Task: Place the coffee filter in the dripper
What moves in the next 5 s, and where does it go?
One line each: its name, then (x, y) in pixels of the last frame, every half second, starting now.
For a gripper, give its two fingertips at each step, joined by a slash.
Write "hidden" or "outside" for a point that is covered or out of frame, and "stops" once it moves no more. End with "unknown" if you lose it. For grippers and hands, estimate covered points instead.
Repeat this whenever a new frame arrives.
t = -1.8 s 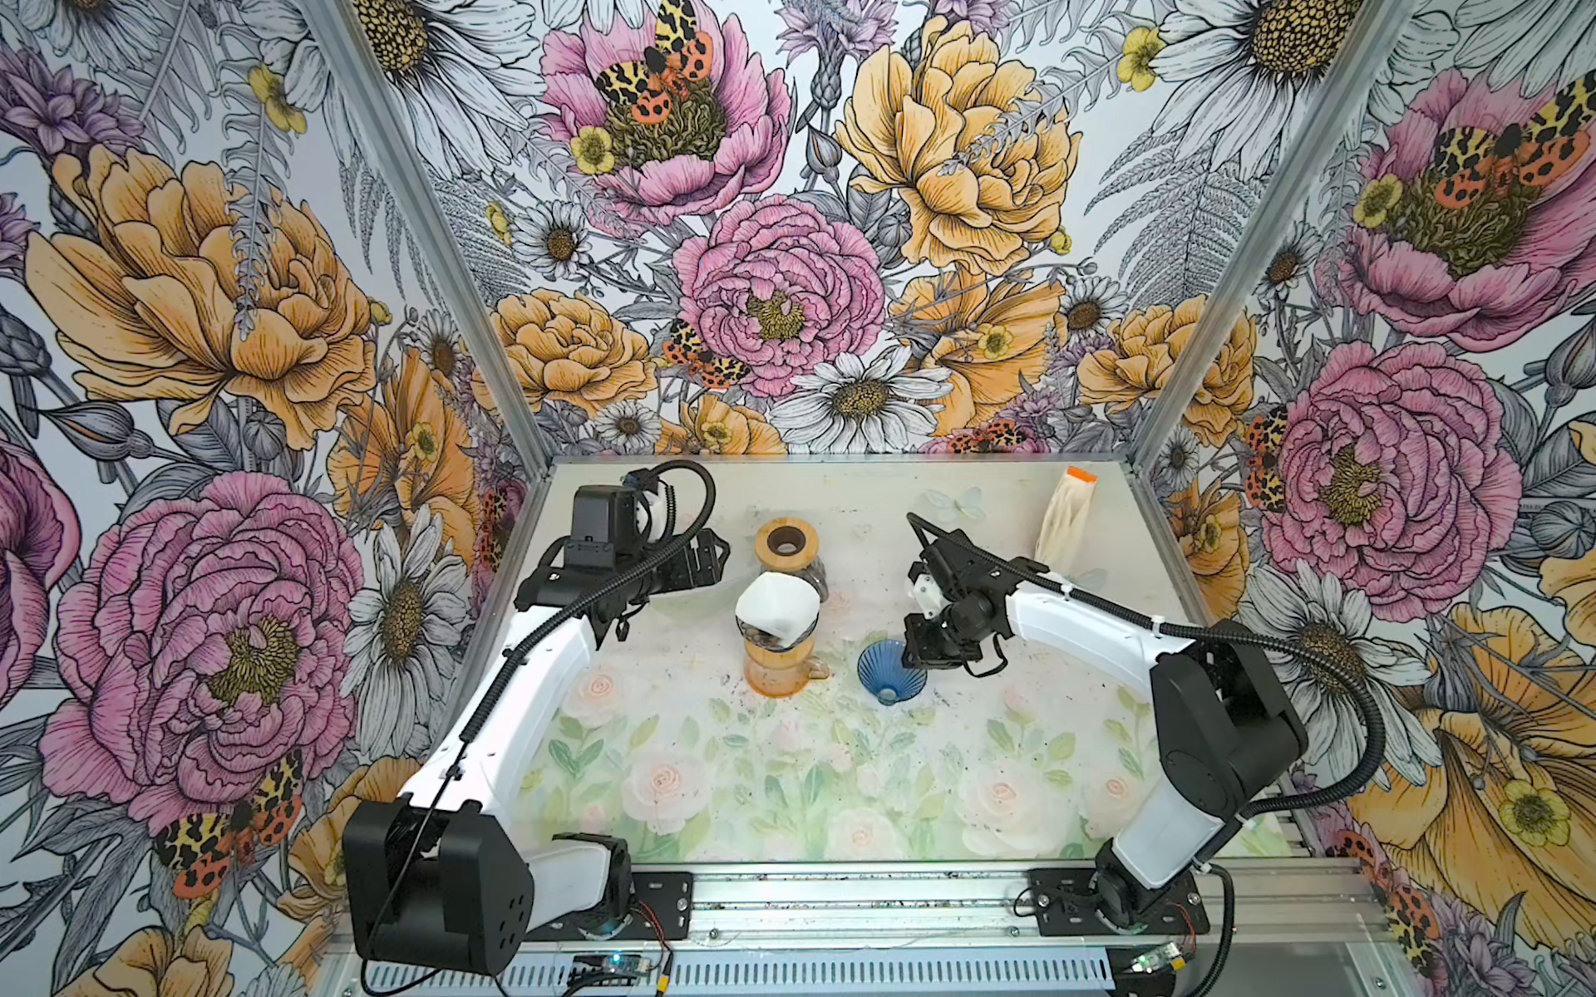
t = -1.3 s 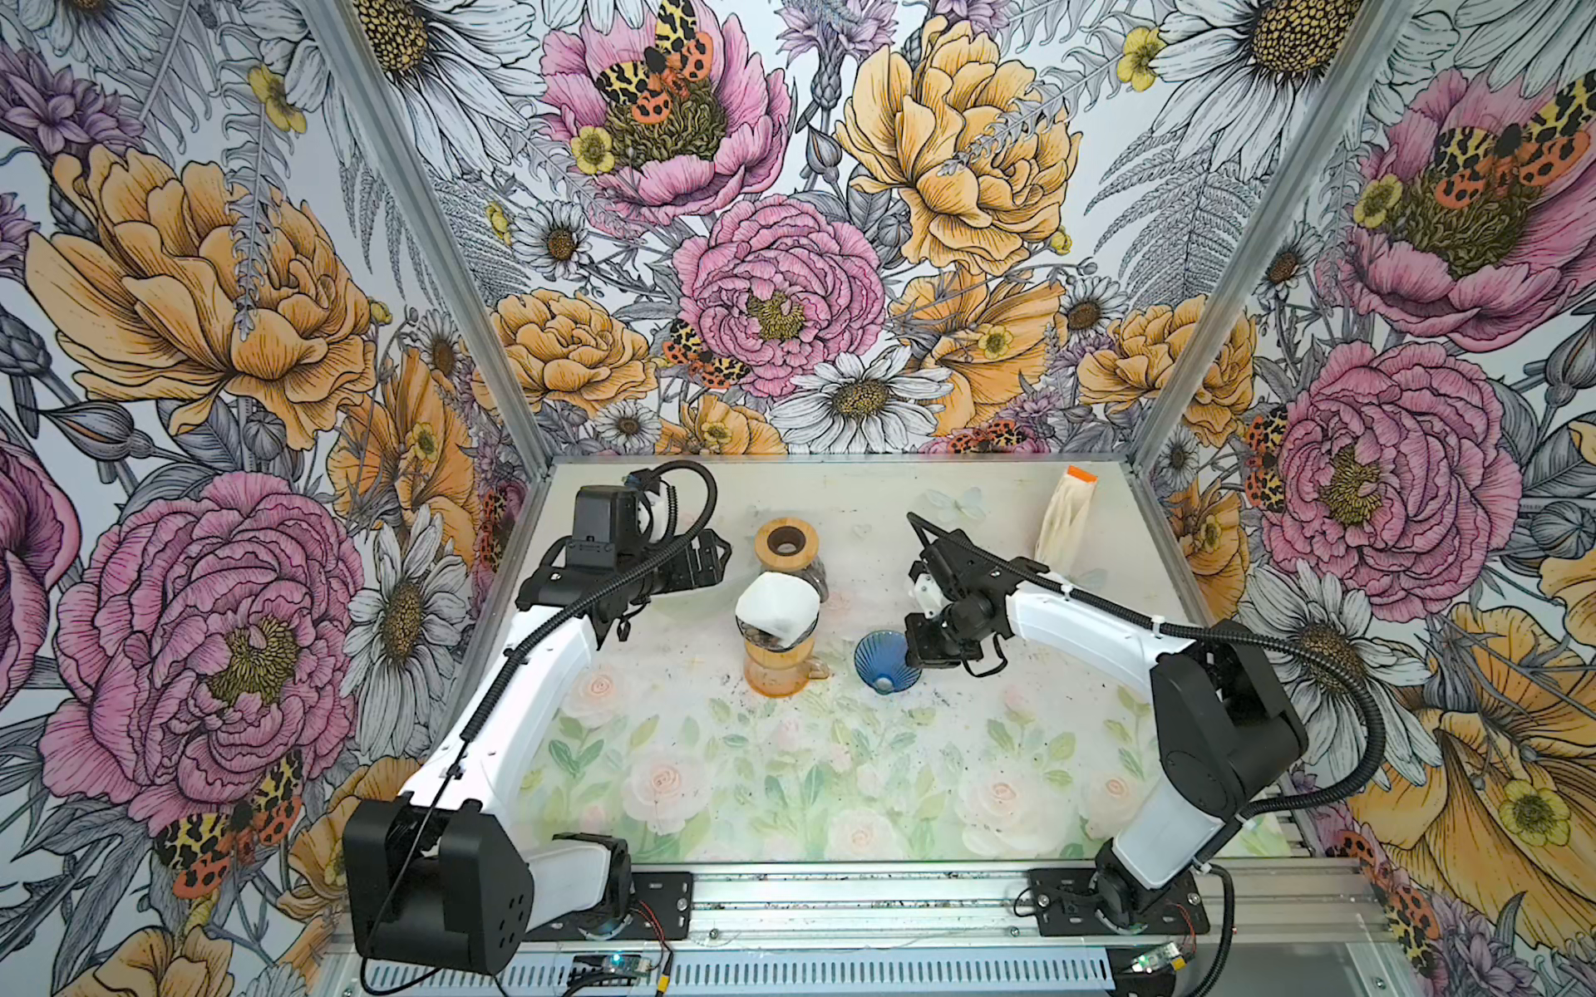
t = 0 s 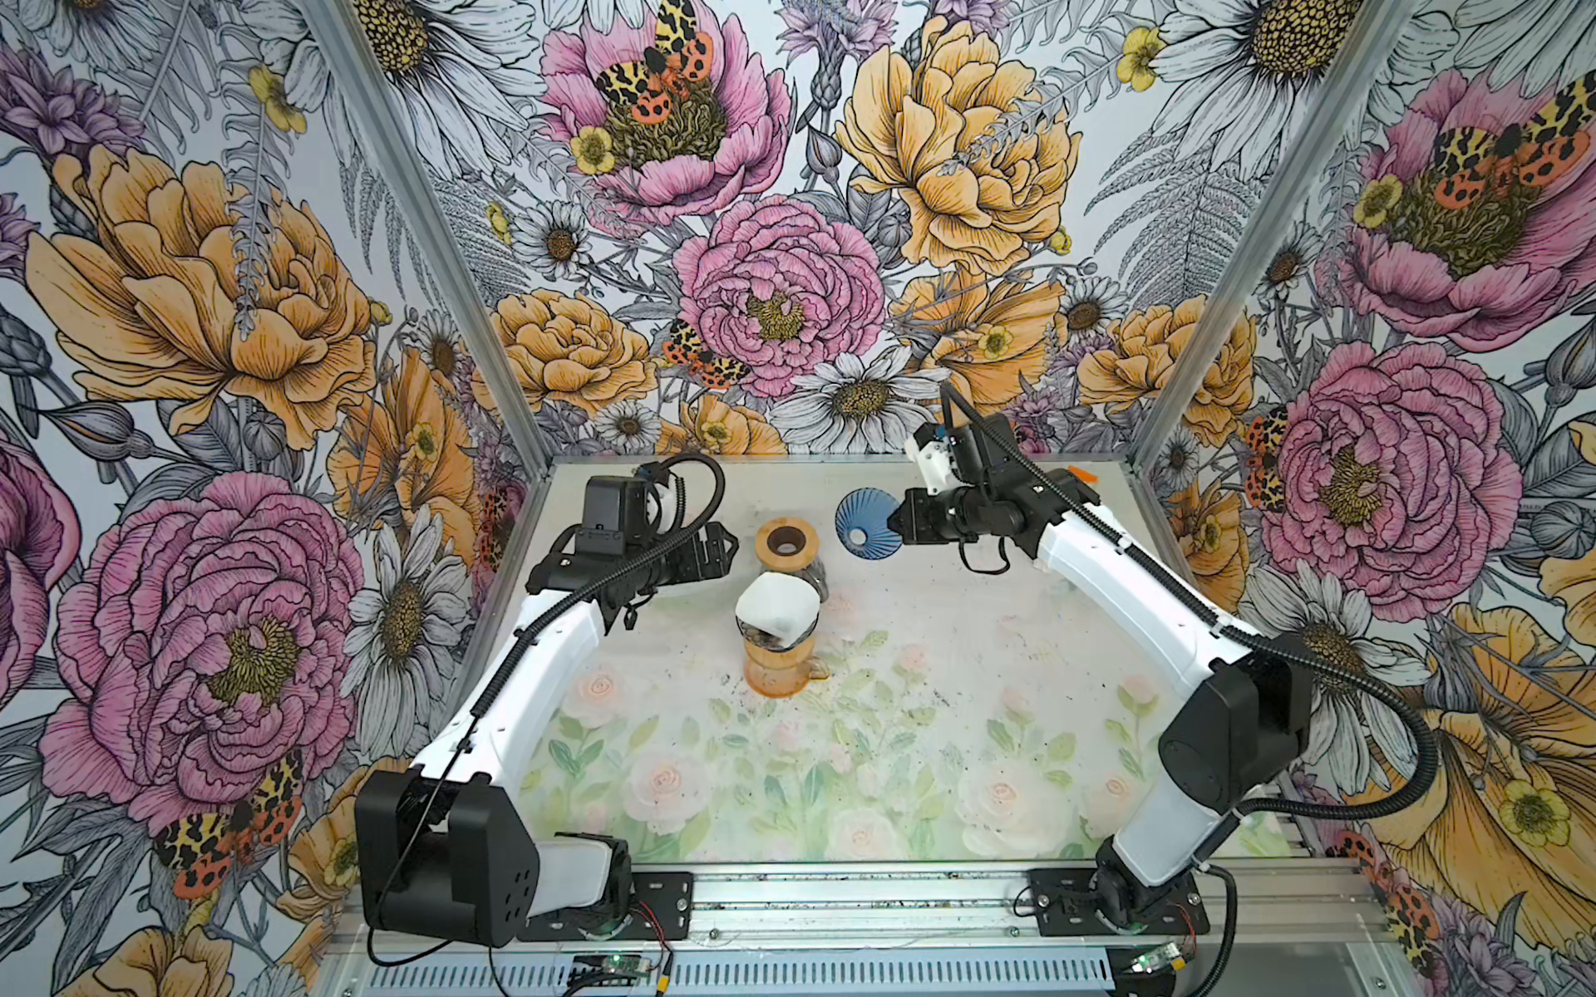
blue ribbed dripper: (870, 523) (818, 511) (799, 514) (792, 521) (796, 526) (824, 528) (866, 540) (900, 563) (923, 578) stops
grey glass carafe with wooden ring: (790, 558) (790, 558) (790, 558) (790, 558) (797, 560) (826, 566) (864, 581) (893, 606) (913, 621) stops
robot's left gripper: (679, 553)/(736, 544) (682, 546)/(739, 537) (684, 543)/(741, 535) (684, 543)/(741, 535) (685, 545)/(742, 536) (693, 548)/(750, 540) (736, 527)/(792, 527) (796, 511)/(852, 516) (841, 537)/(892, 542) (863, 534)/(904, 538) (876, 558)/(903, 561)
robot's right gripper: (889, 524)/(891, 524) (836, 506)/(838, 506) (818, 515)/(820, 515) (812, 527)/(814, 527) (820, 526)/(822, 526) (846, 526)/(848, 526) (894, 539)/(896, 539) (924, 571)/(927, 571) (942, 584)/(952, 584) (946, 561)/(962, 562) (945, 561)/(957, 562)

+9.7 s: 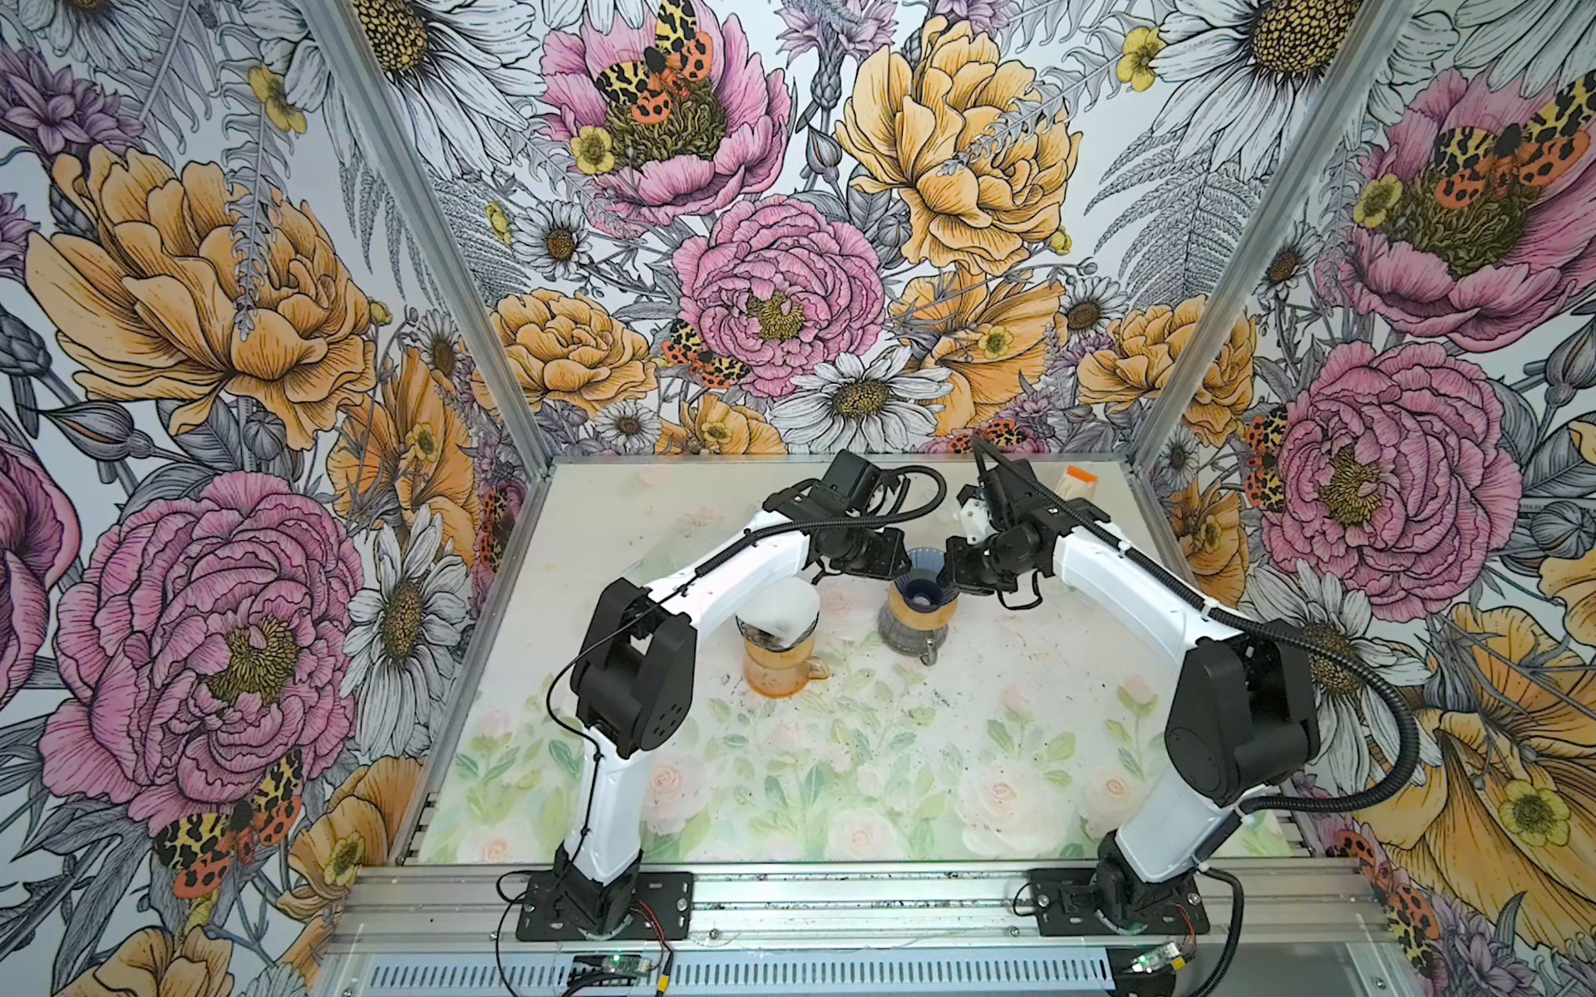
robot's left gripper: (896, 566)/(908, 568) (896, 567)/(908, 568) (892, 565)/(908, 567) (885, 558)/(910, 561) (860, 514)/(909, 523) (800, 526)/(861, 537) (731, 527)/(791, 527) stops
robot's right gripper: (941, 582)/(946, 583) (939, 582)/(945, 582) (939, 582)/(946, 583) (937, 563)/(954, 567) (977, 526)/(996, 527) (1045, 535)/(1062, 537) (1083, 560)/(1097, 566) (1067, 572)/(1079, 578) stops

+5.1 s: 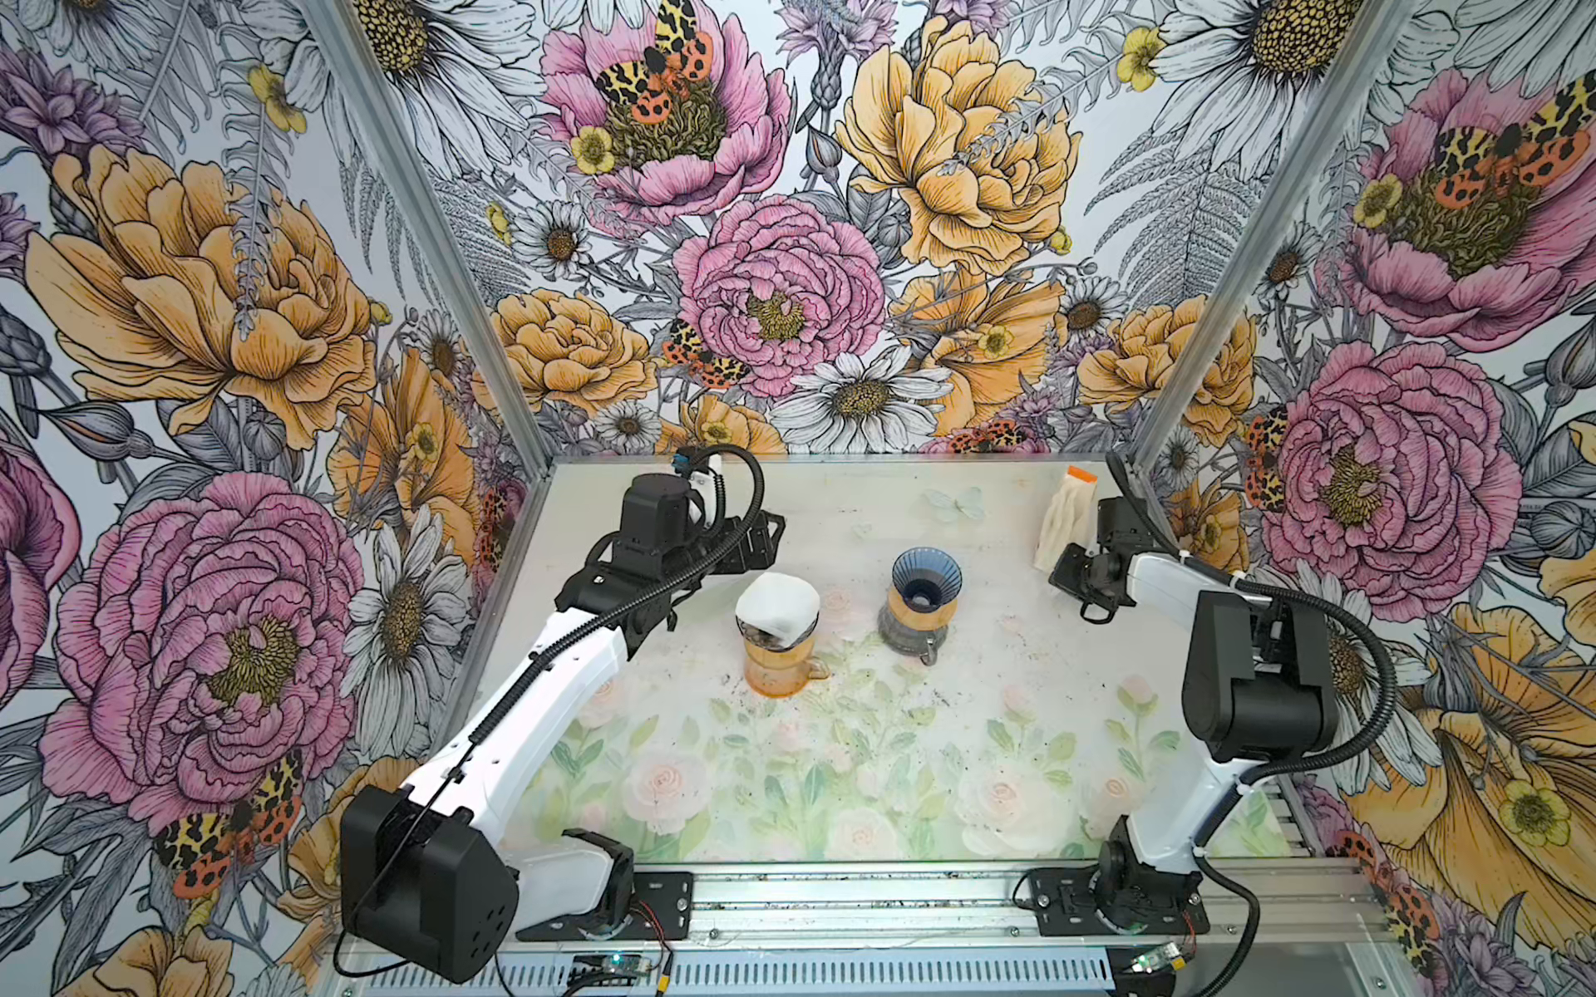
white paper coffee filter: (1067, 526) (1067, 526) (1067, 529) (1067, 534) (1067, 539) (1068, 543) (1073, 535) (1079, 515) (1049, 500) (994, 527) (955, 561)
robot's left gripper: (724, 527)/(782, 523) (725, 528)/(784, 524) (728, 530)/(786, 526) (729, 530)/(787, 527) (733, 529)/(791, 526) (734, 529)/(793, 526) (736, 530)/(794, 527) (738, 523)/(797, 521) (751, 512)/(810, 514) (775, 507)/(834, 513) (819, 501)/(874, 511)
robot's right gripper: (1068, 581)/(1069, 581) (1064, 578)/(1076, 584) (1079, 556)/(1093, 564) (1074, 563)/(1087, 570) (1077, 563)/(1081, 565) (1082, 562)/(1083, 563) (1098, 544)/(1099, 544) (1106, 514)/(1107, 514) (1059, 501)/(1060, 502) (1004, 532)/(1005, 532) (973, 560)/(974, 560)

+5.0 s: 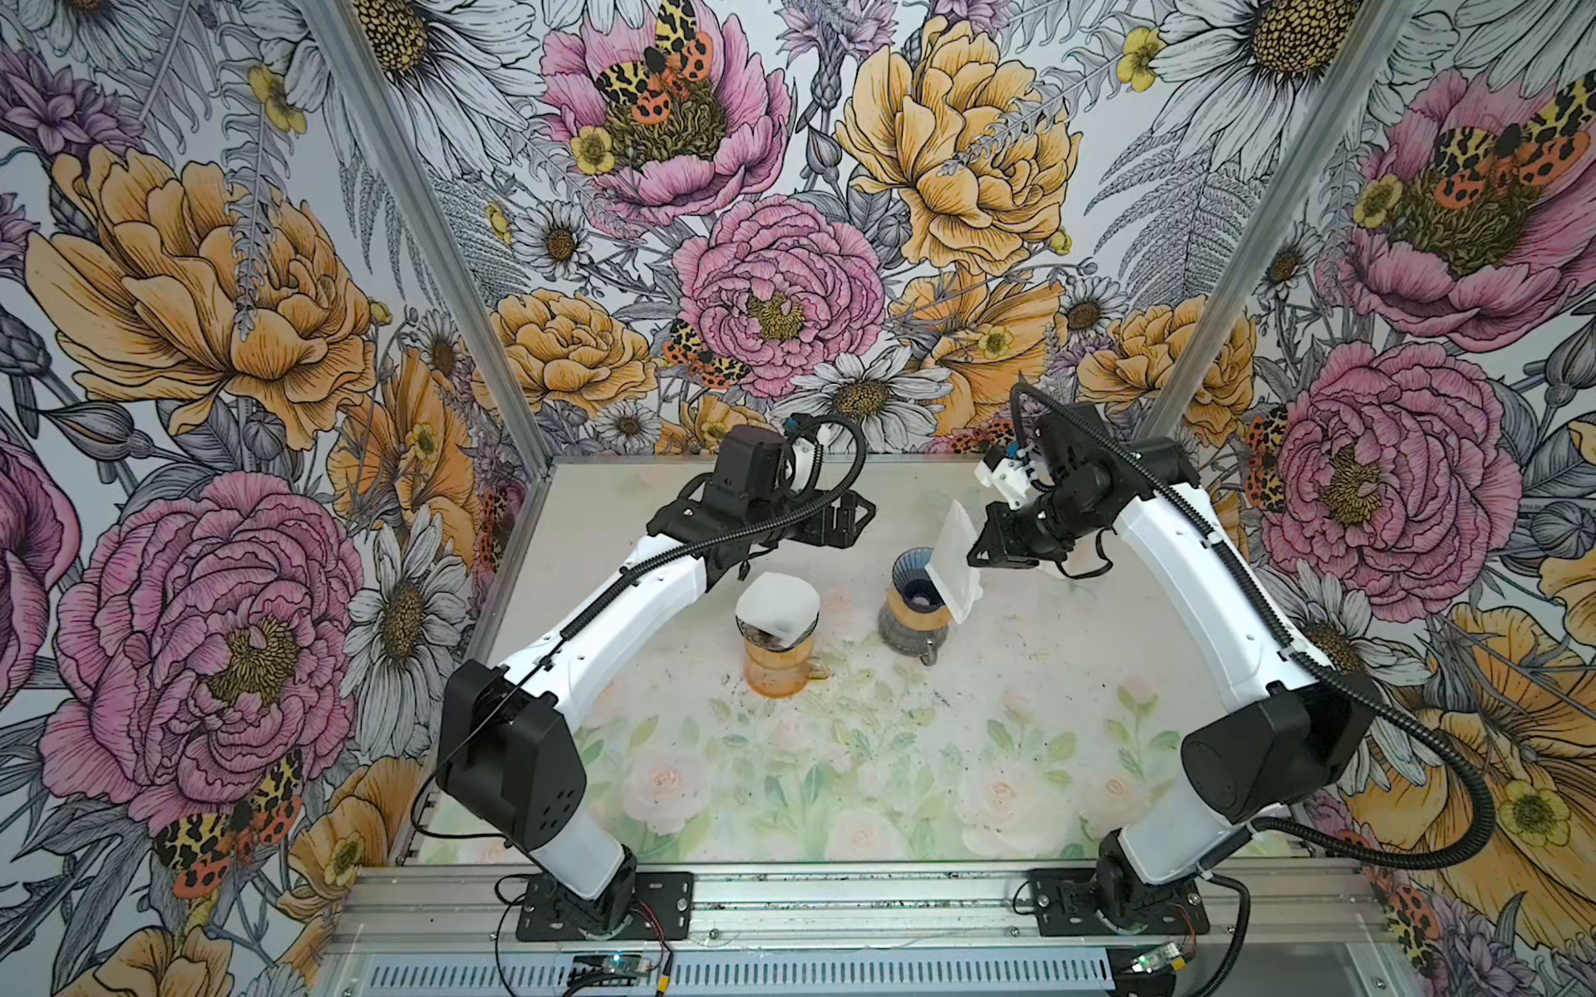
robot's left gripper: (819, 501)/(874, 511) (862, 508)/(913, 520) (869, 522)/(918, 532) (873, 540)/(921, 548) (871, 545)/(913, 554) (872, 551)/(908, 558) stops

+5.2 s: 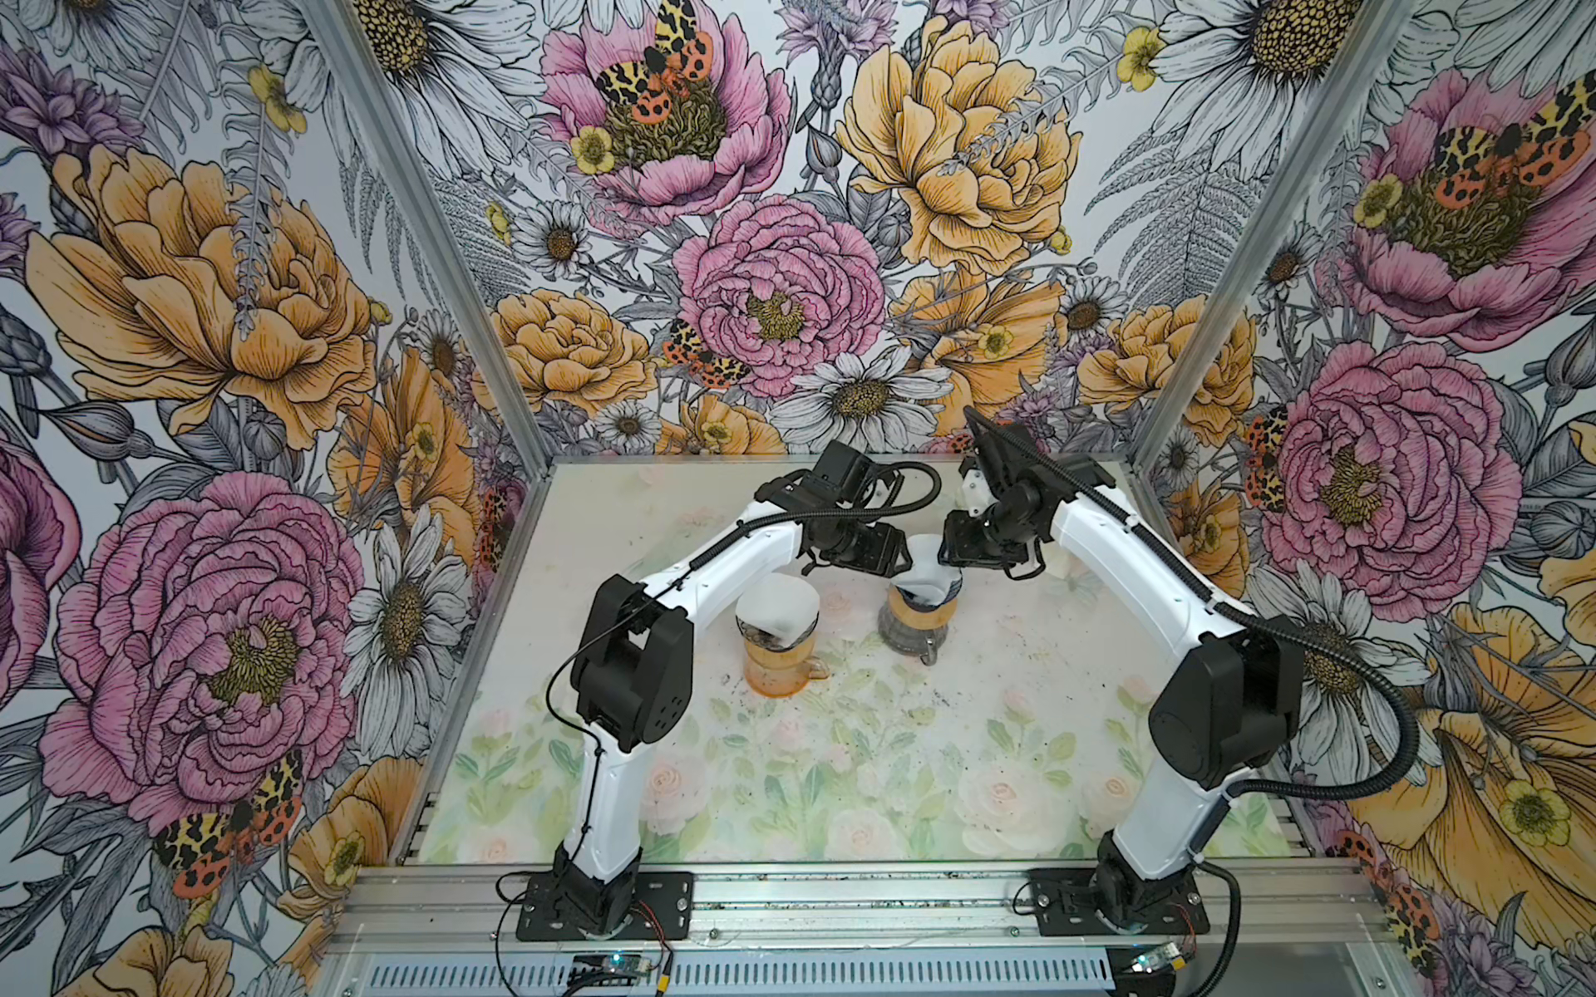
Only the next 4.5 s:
robot's right gripper: (941, 559)/(967, 560) (934, 565)/(962, 566) (944, 571)/(973, 571) (947, 571)/(976, 571) (944, 575)/(974, 574) (941, 576)/(970, 576) (925, 578)/(958, 579) (918, 593)/(951, 595) (922, 590)/(956, 592) (932, 582)/(967, 583)

